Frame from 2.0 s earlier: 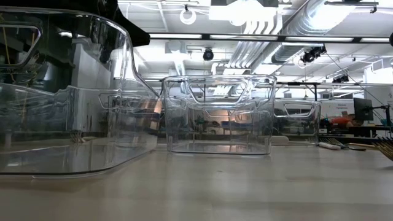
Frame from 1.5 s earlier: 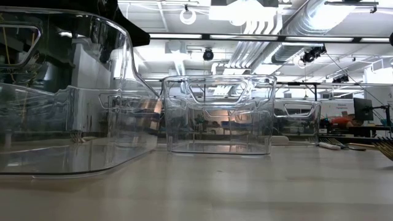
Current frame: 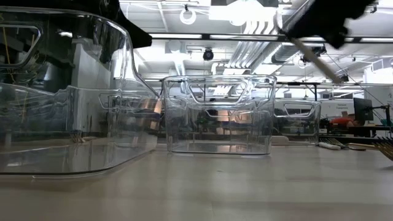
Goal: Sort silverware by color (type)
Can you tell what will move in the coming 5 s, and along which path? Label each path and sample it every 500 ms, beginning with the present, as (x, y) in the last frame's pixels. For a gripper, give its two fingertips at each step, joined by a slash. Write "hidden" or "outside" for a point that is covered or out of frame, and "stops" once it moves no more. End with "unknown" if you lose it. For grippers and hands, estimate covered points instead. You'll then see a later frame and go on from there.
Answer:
white-handled silver fork: (305, 50) (232, 14) (216, 32) (231, 61) (253, 94) (270, 123) (275, 135) (276, 141) stops
robot's left gripper: (152, 42)/(152, 39) (169, 12)/(169, 9) outside (175, 7)/(175, 3) (175, 6)/(175, 3) (175, 5)/(175, 2) (175, 6)/(175, 3) (175, 11)/(175, 8) (158, 7)/(157, 3) (138, 3)/outside (141, 11)/(140, 7)
robot's right gripper: (284, 36)/(284, 36) outside (210, 20)/(210, 20) (211, 22)/(211, 22) (234, 73)/(234, 73) (264, 119)/(264, 119) (267, 130)/(267, 130) (262, 103)/(267, 105) (249, 27)/(248, 39) (261, 4)/(255, 17) (260, 4)/(255, 17)

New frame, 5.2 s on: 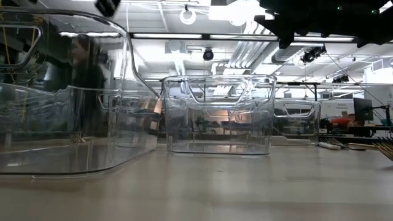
white-handled silver fork: hidden hidden hidden hidden hidden hidden hidden hidden hidden (115, 9) (161, 14)
robot's left gripper: outside outside outside outside outside outside outside outside outside outside (169, 3)/(169, 3)

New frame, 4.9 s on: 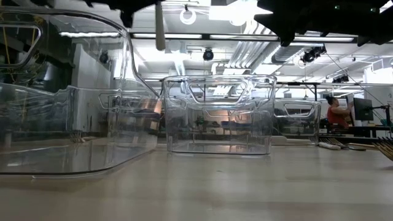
white-handled silver fork: (159, 12) (168, 21) (170, 20) (194, 28) (195, 27) (195, 26) (202, 28) (232, 27) (257, 25) (260, 43) (266, 78)
robot's left gripper: outside (173, 8)/(173, 8) (174, 5)/(174, 5) (198, 12)/(198, 12) (199, 10)/(199, 10) (199, 10)/(199, 9) (199, 15)/(199, 10) (176, 17)/(175, 9) (167, 20)/(167, 14) stops
robot's right gripper: (258, 4)/(254, 16) (251, 16)/(248, 27) (249, 18)/(248, 28) (213, 35)/(214, 44) (194, 36)/(194, 47) (194, 40)/(194, 41) (197, 46)/(197, 48) (241, 43)/(241, 44) (254, 38)/(255, 39) (255, 43)/(255, 44) (272, 94)/(273, 95)

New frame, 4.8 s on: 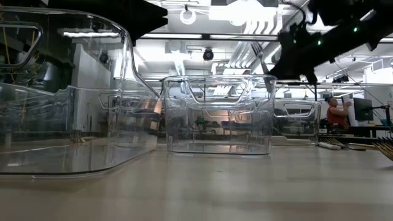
white-handled silver fork: (265, 69) (267, 92) (272, 113) (279, 133) (281, 142) stops
robot's right gripper: (265, 79)/(266, 80) (273, 99)/(274, 99) (272, 112)/(273, 113) (265, 103)/(269, 106) (247, 47)/(248, 52) (247, 27)/(247, 33) (249, 22)/(247, 29) stops

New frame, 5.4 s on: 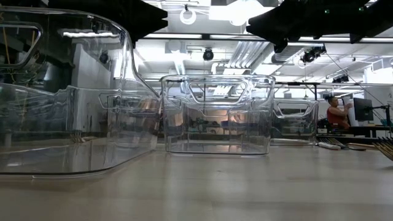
robot's left gripper: (167, 23)/(167, 16) (167, 24)/(167, 17) (169, 20)/(171, 14) (162, 15)/(168, 12) (97, 68)/(104, 70) (86, 108)/(94, 109) (80, 123)/(89, 124) (78, 135)/(88, 136) (82, 136)/(91, 137) (81, 131)/(91, 131) (79, 133)/(89, 134)
robot's right gripper: (249, 22)/(247, 28) (249, 23)/(247, 29) (250, 27)/(247, 33) (250, 28)/(248, 34) (250, 29)/(248, 36) (250, 28)/(248, 35) (250, 27)/(247, 34) (249, 25)/(247, 32) (249, 25)/(247, 32) (250, 27)/(248, 34) (250, 31)/(248, 39)

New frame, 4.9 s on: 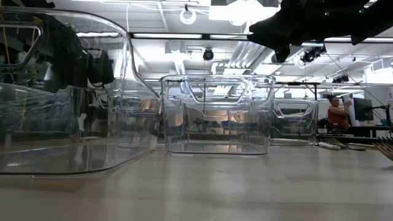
slender dark metal fork: (80, 139) (80, 139) (80, 139) (80, 139) (80, 139) (80, 139) (80, 139) (85, 128) (105, 92) (127, 59) (152, 41)
robot's left gripper: (79, 133)/(89, 133) (79, 135)/(89, 135) (75, 136)/(85, 137) (86, 136)/(93, 136) (84, 133)/(91, 133) (82, 137)/(90, 137) (81, 139)/(82, 139) (83, 125)/(83, 125) (100, 104)/(100, 104) (133, 51)/(133, 51) (161, 32)/(161, 32)
robot's right gripper: (250, 30)/(248, 38) (250, 30)/(248, 38) (250, 30)/(248, 38) (250, 30)/(248, 38) (250, 30)/(248, 38) (250, 30)/(248, 39) (250, 30)/(248, 39) (250, 34)/(249, 43) (251, 35)/(249, 44) (249, 30)/(248, 38) (237, 15)/(235, 23)

